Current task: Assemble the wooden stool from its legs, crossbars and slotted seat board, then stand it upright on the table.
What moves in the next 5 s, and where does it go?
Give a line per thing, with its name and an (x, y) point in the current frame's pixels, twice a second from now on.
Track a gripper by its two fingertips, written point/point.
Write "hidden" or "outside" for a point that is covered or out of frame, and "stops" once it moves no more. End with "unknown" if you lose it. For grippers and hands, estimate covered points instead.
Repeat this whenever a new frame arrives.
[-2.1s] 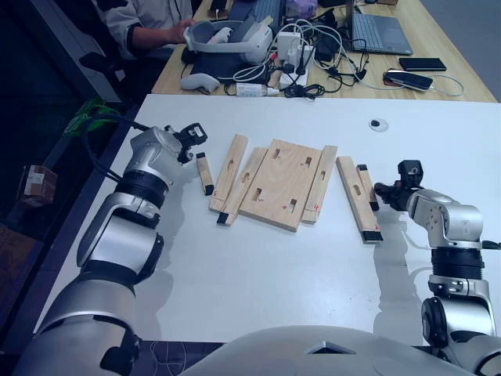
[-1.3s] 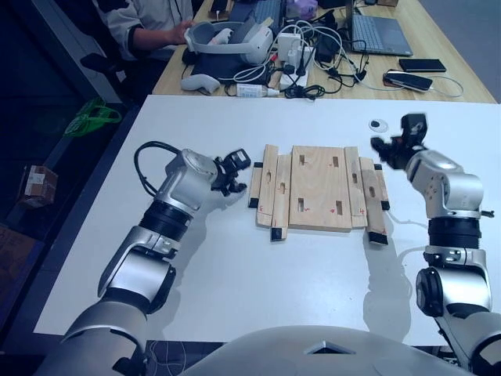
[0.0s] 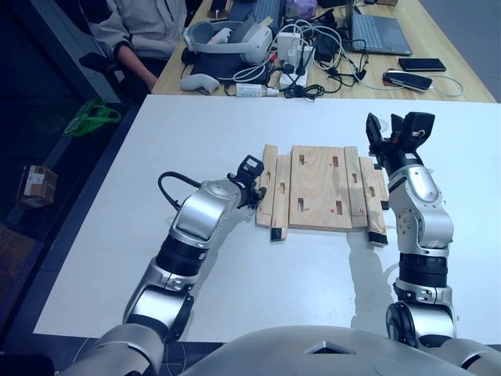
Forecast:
short wooden crossbar with black ends: (256, 185) (256, 185) (256, 185) (255, 186) (253, 173) (286, 111) (322, 87) (331, 91) (345, 105) (368, 132) (382, 151)
wooden leg marked 3: (267, 185) (267, 186) (270, 188) (273, 190) (277, 190) stops
wooden leg with black tip marked 1: (281, 197) (281, 197) (285, 199) (290, 201) stops
slotted wooden seat board: (319, 188) (319, 188) (323, 188) (326, 188) (329, 188) stops
wooden leg marked 4: (355, 186) (355, 186) (358, 187) (361, 187) (365, 187) stops
wooden leg with black tip marked 2: (373, 201) (373, 201) (376, 200) (380, 200) (382, 200) stops
short wooden crossbar with black ends: (381, 186) (381, 186) hidden hidden hidden (394, 186) stops
left gripper: (249, 188)/(264, 191) (250, 188)/(263, 190) (250, 191)/(263, 194) (250, 193)/(263, 197) (242, 184)/(254, 188) (269, 125)/(281, 133) (301, 101)/(314, 112) (308, 104)/(322, 116) (294, 111)/(314, 122) (273, 116)/(301, 127) (269, 118)/(297, 127)
right gripper: (369, 113)/(393, 114) (369, 114)/(392, 115) (368, 114)/(391, 115) (367, 114)/(390, 115) (362, 106)/(383, 109) (348, 77)/(362, 78) (337, 65)/(349, 64) (333, 69)/(345, 68) (348, 83)/(360, 80) (368, 115)/(381, 112) (382, 135)/(395, 132)

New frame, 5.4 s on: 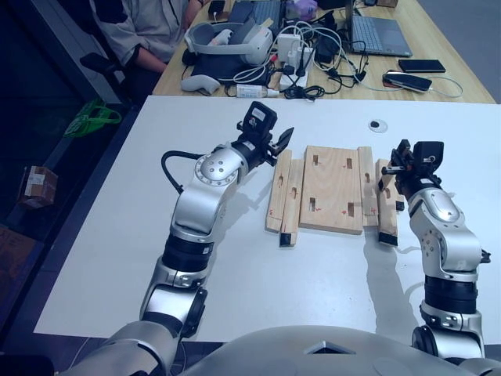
short wooden crossbar with black ends: (394, 166) (402, 176) (399, 172) (395, 171) (390, 170) (394, 174) (399, 175) (400, 175) (397, 175) (395, 175) (393, 174)
wooden leg marked 4: (368, 187) (368, 187) (368, 187) (363, 185) (359, 183) stops
left gripper: (265, 119)/(294, 128) (264, 118)/(291, 127) (265, 118)/(292, 127) (266, 118)/(293, 126) (267, 118)/(295, 125) (268, 115)/(296, 123) (268, 114)/(296, 122) (269, 114)/(296, 122) (269, 114)/(297, 122) stops
right gripper: (394, 151)/(406, 148) (404, 161)/(417, 157) (400, 157)/(413, 154) (394, 157)/(408, 154) (389, 157)/(403, 154) (393, 161)/(407, 158) (400, 159)/(420, 159) outside (415, 94)/(430, 94) (411, 84)/(425, 83) (407, 73)/(420, 71)

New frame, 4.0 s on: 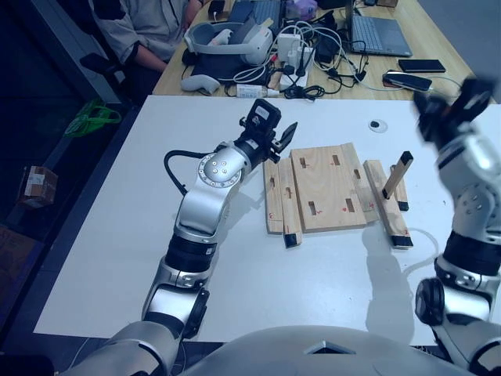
short wooden crossbar with black ends: (397, 175) (395, 175) (393, 174) (399, 189) (402, 193) (409, 197) (427, 204) (433, 203) (427, 144) (416, 56) (393, 61)
wooden leg with black tip marked 2: (387, 204) (386, 204) (385, 205) (392, 219) (395, 223) (399, 223) (410, 221) (413, 219) (399, 171) (379, 99) (369, 112)
short wooden crossbar with black ends: (399, 188) (399, 188) (399, 188) (399, 188) (399, 188) (400, 188) (403, 187) (403, 186) (408, 186) (416, 184) (417, 184)
left gripper: (269, 114)/(297, 122) (271, 113)/(299, 121) (272, 112)/(300, 120) (273, 113)/(301, 121) (271, 112)/(298, 119) (268, 111)/(296, 118) (269, 112)/(297, 119) (269, 114)/(297, 121) (290, 87)/(311, 98) (321, 47)/(333, 61) (305, 64)/(313, 75)
right gripper: (415, 94)/(430, 94) (411, 83)/(425, 82) (407, 72)/(419, 70) (396, 112)/(407, 110) (389, 140)/(402, 136) (376, 202)/(392, 197) (400, 219)/(424, 217) (412, 235)/(433, 233) (406, 199)/(423, 193) (395, 137)/(412, 126) (392, 140)/(403, 124)

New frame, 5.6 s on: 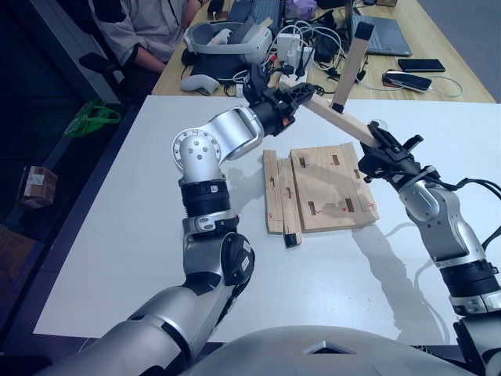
short wooden crossbar with black ends: (352, 67) (346, 63) (340, 59) (319, 44) (333, 72) (332, 91) (342, 151) (363, 198) (365, 203) (374, 201) (385, 168)
wooden leg with black tip marked 1: (289, 203) (289, 203) (289, 203) (289, 203) (286, 203) (276, 201) stops
slotted wooden seat board: (326, 189) (326, 189) (326, 189) (325, 189) (323, 185) (316, 175) stops
wooden leg with black tip marked 2: (344, 121) (336, 116) (328, 110) (298, 88) (299, 102) (299, 105) (319, 117) (348, 151) (351, 152) (357, 154) (369, 142)
left gripper: (308, 85)/(315, 90) (296, 77)/(303, 83) (283, 70)/(290, 75) (257, 47)/(264, 50) (269, 52)/(277, 55) (276, 52)/(284, 54) (317, 60)/(327, 65) (355, 96)/(366, 104) (360, 99)/(371, 109) (366, 98)/(378, 109) (350, 76)/(363, 94)
right gripper: (362, 143)/(371, 124) (363, 145)/(375, 125) (364, 148)/(379, 127) (348, 211)/(359, 186) (338, 224)/(343, 201) (344, 196)/(349, 176) (390, 153)/(389, 135) (354, 118)/(355, 96) (368, 121)/(363, 103) (342, 143)/(348, 123) (358, 122)/(362, 113)

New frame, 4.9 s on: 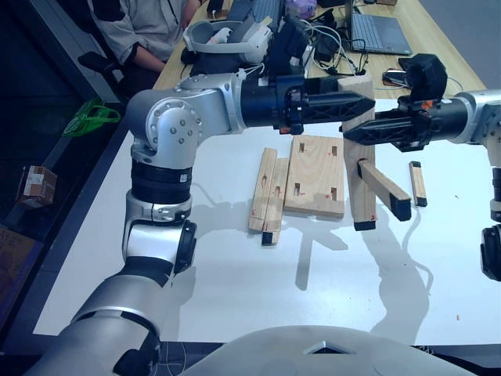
short wooden crossbar with black ends: (384, 189) (387, 86) (384, 88) (381, 90) (378, 92) (378, 92) (377, 91) (384, 90) (394, 88) (396, 91) (400, 93)
slotted wooden seat board: (316, 175) (316, 175) (316, 175) (316, 175) (316, 175) (321, 174) (326, 172) stops
wooden leg with black tip marked 2: (359, 153) (409, 97) (402, 105) (394, 113) (386, 121) (390, 118) (393, 116) (403, 112) (412, 111) (408, 117) (408, 121)
left gripper: (362, 81)/(376, 103) (301, 56)/(312, 57) (302, 100)/(314, 102) (303, 144)/(315, 148) (304, 188)/(317, 193) (303, 187)/(316, 191) (302, 186)/(315, 190) (303, 186)/(317, 189) (305, 185)/(318, 189) (304, 188)/(317, 192) (303, 190)/(316, 194)
right gripper: (343, 135)/(346, 125) (417, 72)/(427, 67) (413, 81)/(422, 78) (408, 90)/(417, 88) (404, 99)/(412, 99) (406, 97)/(414, 96) (409, 94)/(416, 93) (417, 90)/(424, 90) (427, 90)/(434, 89) (425, 97)/(433, 96) (427, 102)/(434, 101)

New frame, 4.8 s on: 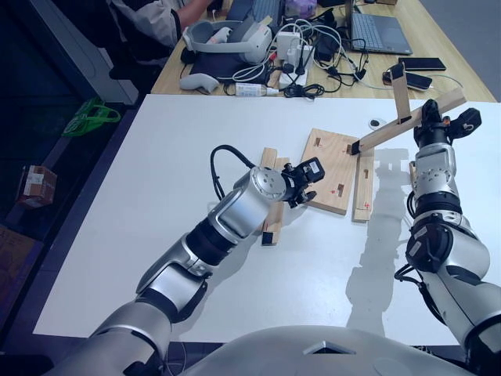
short wooden crossbar with black ends: (400, 93) (399, 93) (382, 91) (364, 88) (349, 90) (338, 101) (327, 111) (315, 125) (303, 143) (290, 152) (293, 127)
slotted wooden seat board: (328, 171) (328, 171) (328, 171) (328, 172) (330, 177) (335, 188) (340, 200) (343, 207) stops
wooden leg marked 4: (364, 183) (364, 183) (364, 183) (365, 183) (367, 184) (372, 184) (377, 185) stops
wooden leg with black tip marked 2: (409, 121) (407, 121) (397, 113) (388, 106) (379, 104) (371, 109) (363, 114) (351, 118) (334, 123) (319, 122) (328, 100)
left gripper: (303, 190)/(316, 193) (302, 190)/(315, 194) (301, 187)/(314, 192) (300, 184)/(312, 189) (298, 175)/(311, 181) (296, 157)/(310, 166) (294, 139)/(308, 150) (293, 117)/(308, 130) (295, 88)/(309, 103) (300, 68)/(313, 81) (307, 61)/(320, 71)
right gripper: (427, 102)/(434, 101) (426, 101)/(433, 100) (411, 92)/(421, 92) (396, 83)/(409, 83) (383, 79)/(398, 79) (372, 82)/(388, 82) (361, 86)/(378, 86) (344, 91)/(363, 90) (321, 100)/(342, 95) (304, 106)/(327, 101) (318, 90)/(342, 86)

